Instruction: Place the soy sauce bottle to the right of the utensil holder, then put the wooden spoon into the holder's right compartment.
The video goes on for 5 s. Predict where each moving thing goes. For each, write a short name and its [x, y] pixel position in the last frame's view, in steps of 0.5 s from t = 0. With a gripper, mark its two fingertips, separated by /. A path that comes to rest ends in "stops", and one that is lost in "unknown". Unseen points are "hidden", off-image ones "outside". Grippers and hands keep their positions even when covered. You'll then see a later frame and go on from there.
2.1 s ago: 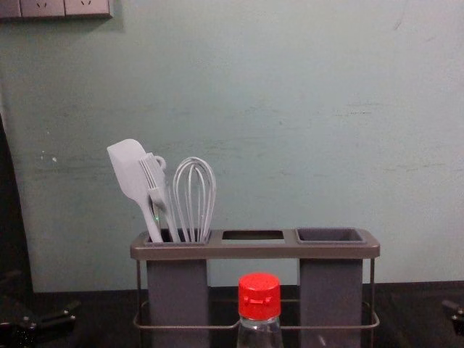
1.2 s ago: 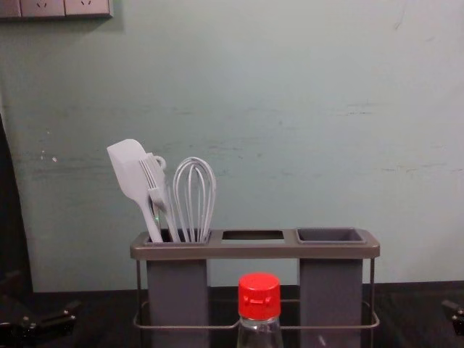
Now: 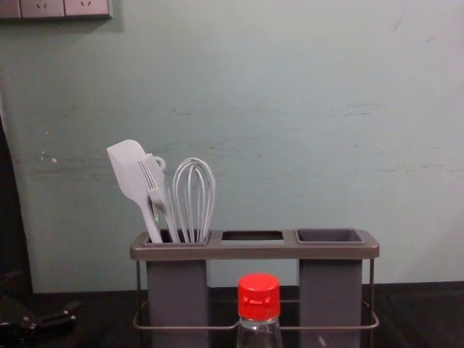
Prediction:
soy sauce bottle with red cap: [260, 323] [260, 323] [260, 323] [260, 323] [260, 323] [259, 323] [259, 323] [313, 316] hidden hidden [452, 288]
robot's right gripper: outside [389, 328]/[434, 277] [283, 335]/[332, 284] [232, 330]/[284, 280] [221, 325]/[275, 278] [229, 316]/[267, 283] [240, 308]/[261, 289] [272, 290]/[294, 270] [456, 291]/outside outside [438, 229]/[457, 220]

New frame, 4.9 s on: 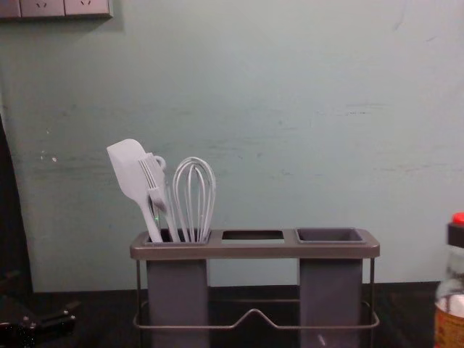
soy sauce bottle with red cap: [458, 290] [427, 280] [415, 285] [406, 289] stops
robot's right gripper: [452, 233]/outside [411, 217]/[430, 209] [395, 228]/[413, 220] [389, 235]/[408, 227] [380, 238]/[415, 222] [376, 241]/[422, 219] [396, 215]/[446, 194] [384, 168]/[431, 137] [305, 303]/[349, 247] outside outside

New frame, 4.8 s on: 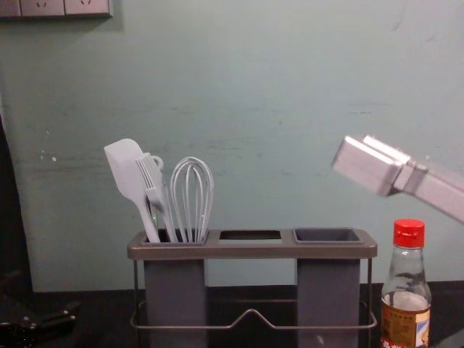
wooden spoon: hidden hidden hidden hidden hidden hidden hidden [305, 301] [305, 202] [305, 103] [296, 121]
robot's right gripper: outside outside outside outside outside outside outside [276, 302]/[315, 265] [263, 112]/[310, 93] [248, 48]/[295, 35] [245, 73]/[288, 60]

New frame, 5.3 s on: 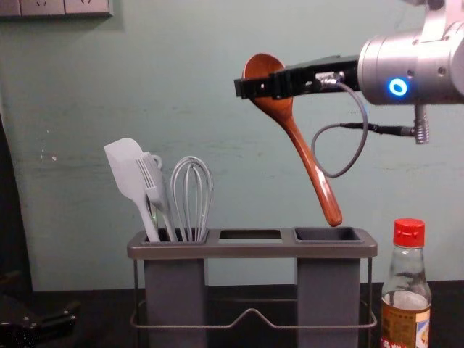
wooden spoon: [291, 133] [295, 149] [309, 160] [329, 179] [325, 215] [324, 233] [323, 237] [311, 238] stops
robot's right gripper: [240, 89]/[282, 76] [235, 111]/[276, 97] [257, 113]/[299, 101] [299, 127]/[339, 115] [292, 169]/[332, 154] [292, 189]/[332, 173] [290, 195]/[331, 179] [287, 198]/[335, 179] [293, 179]/[346, 162] [348, 202]/[416, 181] [419, 252]/outside

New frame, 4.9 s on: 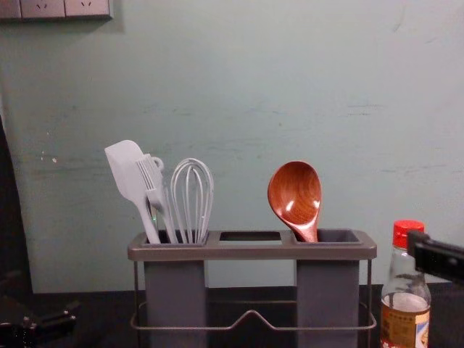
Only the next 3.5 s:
robot's right gripper: [410, 239]/outside [432, 322]/outside [423, 330]/outside stops

